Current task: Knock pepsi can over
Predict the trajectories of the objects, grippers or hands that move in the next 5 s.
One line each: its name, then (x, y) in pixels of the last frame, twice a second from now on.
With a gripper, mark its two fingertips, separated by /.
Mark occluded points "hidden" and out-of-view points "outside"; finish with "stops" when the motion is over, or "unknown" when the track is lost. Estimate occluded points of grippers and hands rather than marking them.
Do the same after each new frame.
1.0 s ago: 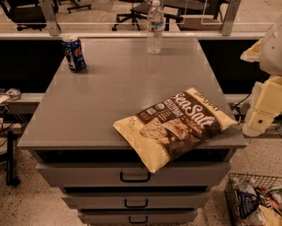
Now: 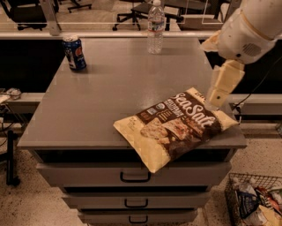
blue Pepsi can: (74, 53) (74, 53) (74, 53) (74, 53) (74, 53) (74, 53) (74, 53) (74, 53) (74, 53) (78, 51) (94, 45)
robot gripper: (210, 107)/(202, 47) (172, 93)/(167, 40) (158, 88)/(156, 38) (144, 88)/(146, 41) (112, 81)/(123, 39) (88, 73)/(106, 35) (78, 68)/(100, 36) (70, 62)/(92, 37) (64, 55)/(79, 39) (69, 52)/(80, 41) (86, 47)/(95, 36)

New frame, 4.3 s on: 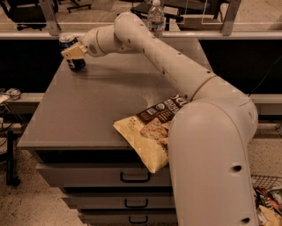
blue Pepsi can: (72, 53) (88, 47) (105, 41) (115, 41) (115, 53) (115, 65) (108, 74) (102, 80) (103, 87) (104, 87) (101, 84)
robot gripper: (63, 53)/(74, 42) (80, 49)/(90, 38) (97, 44)/(105, 33) (109, 46)/(114, 34) (111, 59)/(113, 46) (114, 72)/(111, 58) (108, 82)/(102, 67) (105, 88)/(93, 66) (113, 91)/(87, 54) (128, 86)/(115, 47) (149, 82)/(152, 43)

